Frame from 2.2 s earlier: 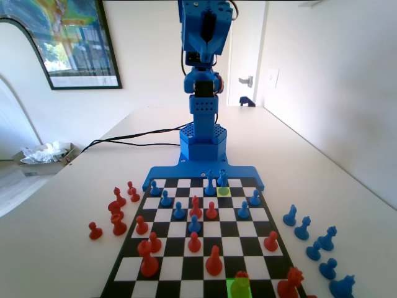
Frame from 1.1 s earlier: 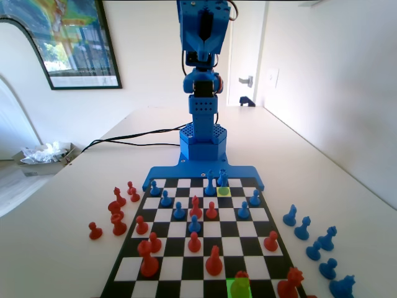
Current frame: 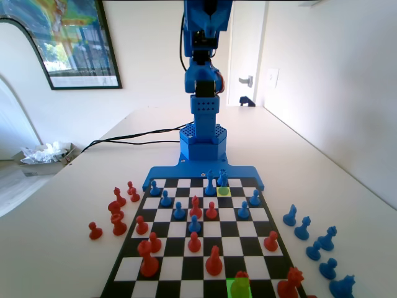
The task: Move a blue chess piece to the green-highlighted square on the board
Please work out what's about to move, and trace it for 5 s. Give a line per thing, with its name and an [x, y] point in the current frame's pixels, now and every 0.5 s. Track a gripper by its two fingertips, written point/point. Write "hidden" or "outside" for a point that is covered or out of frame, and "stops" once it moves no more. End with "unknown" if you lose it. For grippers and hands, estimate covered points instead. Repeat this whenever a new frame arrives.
gripper: [207, 52]/[207, 52] [211, 67]/[211, 67] [209, 84]/[209, 84] [208, 117]/[208, 117] [204, 159]/[204, 159] [206, 241]/[206, 241] [241, 273]/[246, 273] [238, 288]/[251, 288] [229, 290]/[243, 290] [238, 295]/[251, 295] outside

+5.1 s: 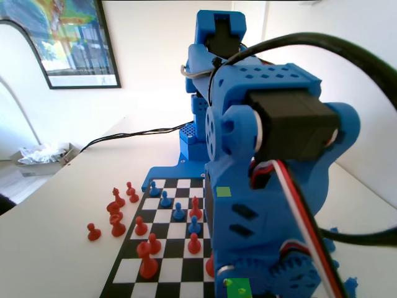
red chess rook: hidden hidden hidden hidden hidden hidden [96, 172] [89, 150] [100, 169] [112, 179] [119, 185]
gripper: outside outside outside outside [231, 293]/[236, 293] [212, 274]/[220, 275] [87, 181]/[91, 183] [88, 158]/[89, 160] [101, 178]/[102, 180] [115, 188]/[116, 189] [112, 192]/[115, 194]

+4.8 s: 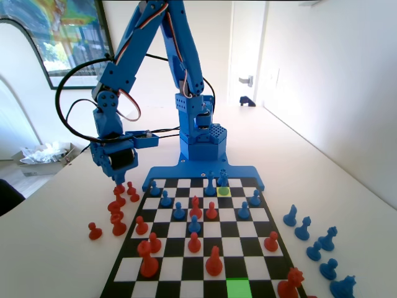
gripper: [115, 190]/[116, 192] [117, 194]/[122, 198] [118, 174]/[123, 177] [144, 173]/[144, 173] [222, 177]/[222, 177] [224, 186]/[224, 186] [224, 184]/[225, 184] [225, 183]/[233, 185] [222, 187]/[230, 190] [221, 192]/[229, 195] [222, 195]/[229, 198]

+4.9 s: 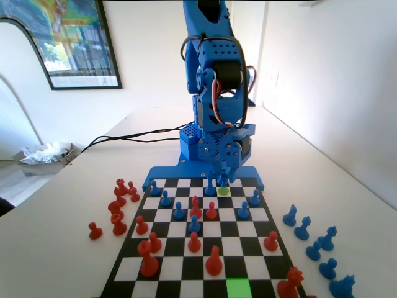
blue chess queen: [224, 184] [224, 184] [223, 184] [222, 202] [222, 224] [235, 254] [240, 266] [239, 277] [239, 282] stops
gripper: [222, 195]/[229, 197] [220, 195]/[227, 197] [219, 194]/[221, 195] [221, 199]/[224, 200] [213, 235]/[216, 238] [231, 270]/[236, 273] [236, 284]/[241, 286] [233, 292]/[238, 295] outside outside outside

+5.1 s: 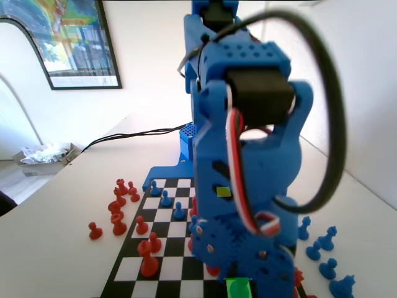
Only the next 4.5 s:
gripper: outside [244, 261]/[245, 261] [216, 153]/[216, 153] [208, 81]/[208, 81] [206, 90]/[206, 90] [202, 78]/[202, 78] [199, 78]/[205, 79] stops

